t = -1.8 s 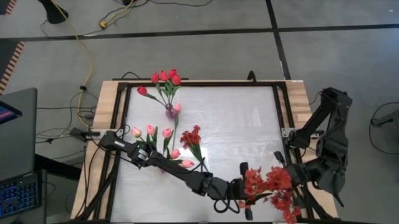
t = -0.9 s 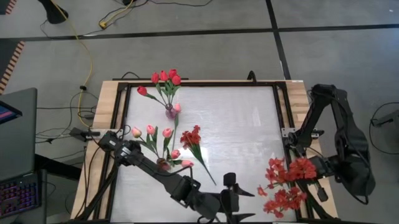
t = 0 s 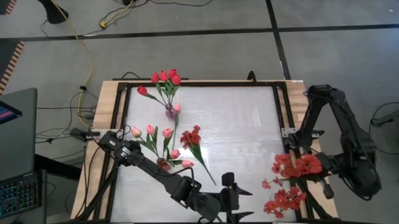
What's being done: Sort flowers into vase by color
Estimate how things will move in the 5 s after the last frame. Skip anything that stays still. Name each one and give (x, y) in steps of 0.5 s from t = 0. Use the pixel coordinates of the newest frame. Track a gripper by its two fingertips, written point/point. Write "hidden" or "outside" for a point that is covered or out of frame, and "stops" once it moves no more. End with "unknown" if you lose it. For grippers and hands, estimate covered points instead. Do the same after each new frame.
red flower bunch: (292, 172) (297, 178) (297, 182) (296, 182) (296, 188) (293, 194) stops
red flower bunch: (285, 203) (285, 203) (285, 203) (285, 203) (286, 204) (291, 208) (295, 208) stops
robot's left gripper: (252, 195)/(253, 212) (252, 195)/(253, 211) (252, 195)/(253, 211) (252, 195)/(253, 211) (251, 197)/(253, 213) (251, 197)/(253, 213) (251, 197)/(253, 213) (251, 197)/(252, 213) (247, 195)/(248, 212) (240, 203)/(238, 223) (224, 189)/(223, 209)
robot's right gripper: (290, 177)/(290, 176) (293, 183)/(293, 182) (292, 188)/(292, 187) (291, 187)/(291, 186) (291, 193)/(290, 192) (290, 199)/(289, 197) (293, 201)/(289, 191) (300, 203)/(295, 189) (308, 195)/(305, 184) (298, 173)/(297, 164) (285, 148)/(286, 142)

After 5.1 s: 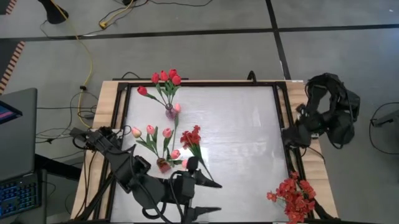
pale pink tulip: (147, 144) (147, 144) (146, 143) (146, 143) (146, 144) (147, 146) (147, 149) stops
glass vase with pink tulips: (166, 154) (166, 154) (166, 154) (166, 154) (166, 154) (166, 157) (167, 161) (168, 166) stops
robot's left gripper: (222, 186)/(221, 206) (199, 160)/(200, 177) (173, 119)/(178, 134) (155, 105)/(161, 116) (147, 102)/(153, 110) (144, 109)/(150, 114) (147, 123)/(155, 126) (157, 114)/(164, 117) (153, 115)/(161, 119) (162, 125)/(171, 128) (169, 130)/(177, 134)
robot's right gripper: (281, 138)/(282, 133) (278, 115)/(277, 112) (275, 109)/(277, 104) (265, 109)/(270, 105) (241, 109)/(247, 105) (221, 117)/(227, 111) (214, 116)/(220, 109) (215, 116)/(220, 109) (215, 115)/(220, 108) (216, 117)/(221, 109) (217, 118)/(222, 110)

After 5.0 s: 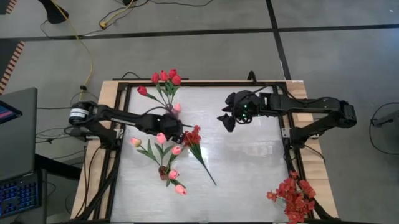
pink tulip: (176, 126) (176, 126) (177, 126) (178, 124) (150, 109) (122, 95) (116, 101) (126, 121) (136, 142) (145, 152) (153, 155)
robot's left gripper: (169, 130)/(177, 134) (172, 131)/(180, 135) (174, 134)/(178, 136) (179, 135)/(179, 135) (186, 113)/(186, 113) (149, 99)/(149, 99) (120, 126)/(120, 126) (130, 148)/(130, 148) (149, 159)/(149, 159) (151, 157)/(151, 157) (162, 163)/(162, 163)
robot's right gripper: (217, 118)/(222, 110) (218, 119)/(223, 111) (218, 120)/(223, 112) (218, 120)/(224, 112) (219, 120)/(225, 113) (218, 121)/(224, 115) (217, 127)/(223, 120) stops

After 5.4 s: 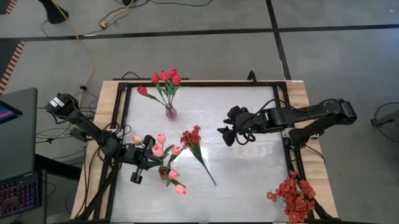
pink tulip: (160, 157) (163, 163) (167, 166) (170, 167) (173, 168) (174, 169) (175, 169) (174, 167) stops
glass vase with pink tulips: (168, 166) (168, 166) (170, 166) (172, 166) (173, 166) (174, 167) (175, 167) (175, 165) stops
robot's left gripper: (164, 164)/(164, 164) (166, 168)/(166, 168) (167, 166)/(166, 170) (160, 174)/(156, 181) (150, 170)/(146, 177) (161, 169)/(157, 177) (165, 175)/(159, 184) (166, 169)/(161, 179) (166, 168)/(161, 179) (161, 170)/(155, 181) (153, 172)/(148, 180)
robot's right gripper: (217, 130)/(223, 122) (217, 130)/(223, 122) (217, 130)/(223, 122) (217, 130)/(223, 122) (214, 133)/(221, 125) (214, 134)/(220, 126) (213, 135)/(219, 126) (213, 135)/(219, 127) (213, 136)/(219, 127) (213, 138)/(218, 129) (212, 139)/(216, 130)

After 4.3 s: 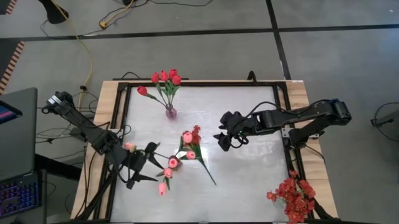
robot's left gripper: (164, 170)/(159, 180) (155, 172)/(148, 181) (151, 175)/(150, 177) (149, 179)/(149, 179) (149, 178)/(149, 178) (150, 178)/(150, 178) (155, 170)/(155, 170) (157, 166)/(157, 166) (151, 155)/(151, 155) (138, 126)/(138, 126) (143, 125)/(143, 125)
robot's right gripper: (213, 136)/(219, 128) (212, 139)/(216, 130) (212, 139)/(216, 130) (212, 139)/(216, 130) (208, 139)/(212, 129) (186, 140)/(186, 130) (178, 142)/(176, 131) (178, 141)/(177, 130) (178, 140)/(177, 130) (186, 138)/(187, 129) (204, 150)/(209, 142)

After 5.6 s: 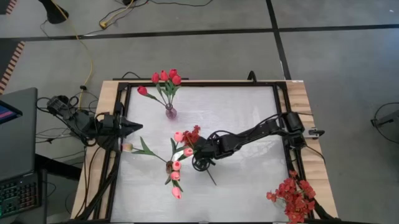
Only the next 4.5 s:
red flower bunch with green stem: (196, 151) (197, 151) (201, 140) (216, 126) (234, 119) (249, 129) (259, 137) (261, 142) (260, 149) (265, 155)
robot's left gripper: (143, 127)/(143, 127) (144, 127)/(144, 127) (144, 128)/(144, 128) (135, 108)/(135, 108) (129, 107)/(129, 107) (133, 112)/(133, 112) (139, 119)/(139, 119) stops
robot's right gripper: (198, 157)/(204, 148) (198, 158)/(204, 150) (204, 147)/(204, 147) (218, 132)/(219, 131) (238, 128)/(239, 127) (262, 134)/(262, 133) (264, 145)/(264, 144) (268, 151)/(268, 150) (262, 162)/(262, 161) (271, 165)/(272, 165)

